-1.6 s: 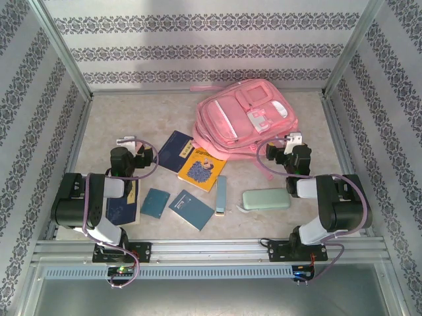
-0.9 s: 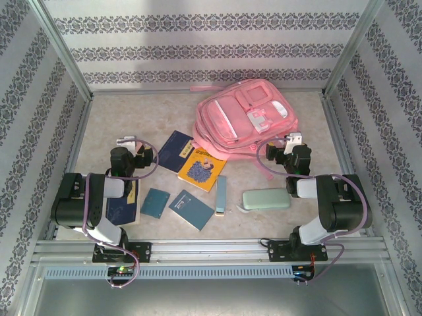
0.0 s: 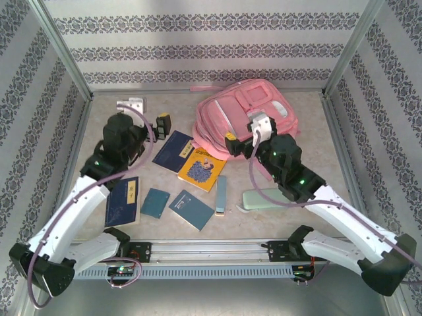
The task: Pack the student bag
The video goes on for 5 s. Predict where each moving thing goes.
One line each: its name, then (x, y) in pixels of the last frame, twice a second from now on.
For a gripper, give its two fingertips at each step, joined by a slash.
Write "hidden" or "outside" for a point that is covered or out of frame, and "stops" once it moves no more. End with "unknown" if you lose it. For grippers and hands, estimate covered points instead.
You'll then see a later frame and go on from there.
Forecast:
pink backpack: (245, 120) (246, 120) (246, 120) (246, 120) (238, 123) (229, 126) (234, 133) (237, 137) stops
robot's left gripper: (137, 112)/(165, 115) (142, 142)/(167, 137) (136, 154)/(158, 144) (138, 153)/(159, 142) (142, 154)/(161, 142) (149, 155)/(167, 142) (154, 146)/(171, 135) (151, 143)/(169, 131) (145, 143)/(164, 131) stops
robot's right gripper: (230, 132)/(256, 119) (215, 131)/(235, 126) (197, 133)/(211, 126) (205, 127)/(205, 126) (211, 107)/(211, 107) (211, 132)/(211, 131) (234, 158)/(234, 150) (211, 121)/(217, 116) (202, 138)/(213, 134) (207, 144)/(217, 141) (216, 146)/(217, 145)

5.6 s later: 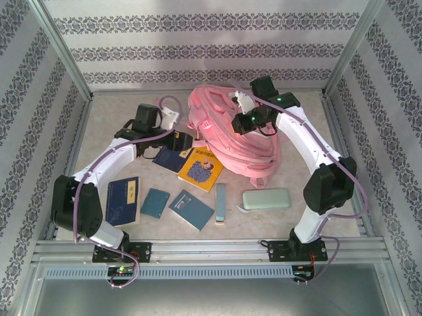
pink backpack: (235, 131) (230, 133) (228, 133) (228, 134) (227, 134) (225, 132) stops
robot's left gripper: (183, 137)/(193, 141) (194, 145)/(200, 152) (199, 150)/(204, 158) (201, 148)/(203, 152) (202, 151)/(202, 151) (205, 158)/(205, 158) (214, 163)/(214, 163) (216, 166)/(216, 166) (219, 174)/(224, 177) (208, 159)/(217, 163) (182, 151)/(193, 152)
robot's right gripper: (233, 128)/(234, 128) (229, 129)/(230, 128) (228, 129)/(229, 129) (225, 131)/(226, 130) (223, 130)/(224, 129) (219, 127)/(219, 127) (211, 126)/(212, 126) (204, 122)/(210, 124) (236, 133)/(248, 135) (228, 168)/(238, 167) (211, 170)/(223, 170)

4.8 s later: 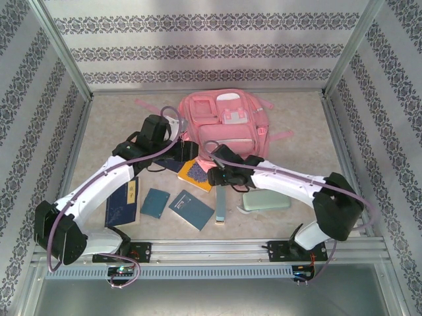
robot's left gripper: (187, 147)/(198, 150) (178, 150)/(190, 150) (176, 156)/(189, 152) (184, 160)/(197, 152) (196, 151)/(196, 151) (194, 148)/(194, 148) (194, 143)/(194, 143) (188, 131)/(188, 131) (174, 123)/(182, 114) (179, 147)/(186, 136) (192, 161)/(198, 153)
robot's right gripper: (213, 177)/(225, 175) (214, 170)/(223, 170) (220, 170)/(221, 170) (218, 168)/(219, 168) (217, 167)/(218, 167) (217, 169)/(218, 169) (221, 169)/(222, 169) (234, 169)/(235, 169) (224, 165)/(225, 165) (207, 166)/(208, 167) (208, 166)/(209, 166)

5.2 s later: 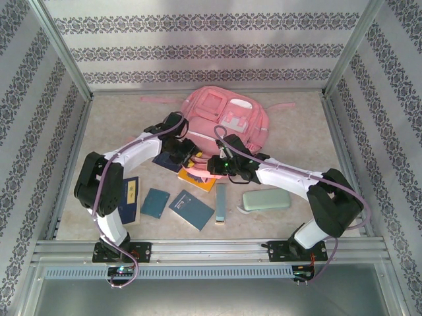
pink backpack: (223, 131) (220, 129) (217, 127) (216, 127) (214, 127) (217, 126) (221, 124) (224, 123) stops
robot's left gripper: (195, 163)/(200, 157) (196, 149)/(196, 149) (188, 130)/(188, 130) (188, 124)/(188, 124) (188, 119)/(188, 119) (188, 121)/(188, 121) (172, 124)/(182, 118) (124, 147)/(140, 134) (126, 153)/(139, 134) (129, 156)/(140, 138) (134, 156)/(140, 145)
robot's right gripper: (209, 166)/(210, 166) (215, 165)/(216, 165) (236, 156)/(237, 156) (249, 147)/(254, 149) (219, 139)/(229, 134) (206, 134)/(206, 134) (222, 128)/(222, 128) (227, 126)/(227, 126) stops

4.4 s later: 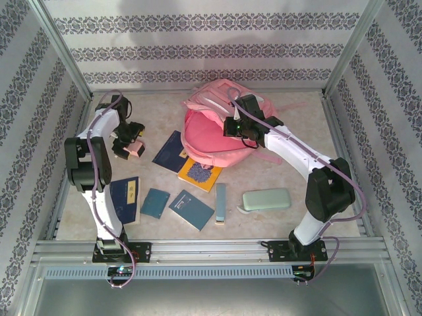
pink backpack: (226, 124) (226, 124) (227, 124) (229, 123) (231, 122) (230, 120) (232, 117) (237, 116) (236, 118) (240, 120) (239, 124)
small pink pencil sharpener: (133, 147) (132, 147) (132, 147) (154, 151) (194, 135) (205, 122) (212, 115) hidden hidden hidden hidden
robot's left gripper: (129, 155)/(140, 137) (134, 157)/(141, 145) (133, 153)/(139, 142) (153, 157)/(161, 144) (194, 139)/(202, 128) (210, 124)/(214, 113) (222, 111)/(226, 100) (231, 116)/(239, 101) (207, 116)/(222, 104) (172, 141)/(192, 132) (145, 180)/(171, 175)
robot's right gripper: (227, 127)/(228, 127) (227, 128)/(228, 128) (228, 129)/(228, 129) (231, 124)/(231, 124) (234, 116)/(234, 117) (230, 107)/(231, 107) (226, 103)/(226, 103) (228, 97)/(228, 97) (231, 97)/(231, 98) (235, 111)/(235, 111) (234, 120)/(235, 120)

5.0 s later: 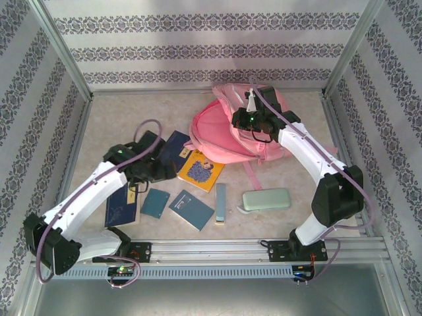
pink backpack: (239, 124) (242, 124) (244, 124) (246, 124) (247, 124) (248, 125) (249, 127) (249, 127) (245, 127) (238, 131) (231, 136)
light blue stapler: (220, 203) (220, 203) (220, 203) (220, 203) (220, 201) (215, 187) (207, 153) (225, 131) hidden hidden hidden
robot's left gripper: (145, 179)/(170, 174) (189, 200)/(214, 200) (207, 201)/(228, 200) (213, 204)/(226, 203) (217, 203)/(224, 203) (211, 190)/(219, 189) (202, 155)/(208, 153) (226, 132)/(230, 129) (240, 131)/(243, 126) (254, 139)/(264, 126) (245, 143)/(258, 131)
robot's right gripper: (234, 120)/(235, 120) (238, 121)/(238, 121) (239, 123)/(239, 123) (239, 124)/(239, 124) (239, 126)/(239, 126) (243, 123)/(243, 123) (244, 120)/(244, 120) (242, 115)/(242, 115) (240, 112)/(240, 113) (234, 109)/(234, 109) (236, 109)/(236, 109)

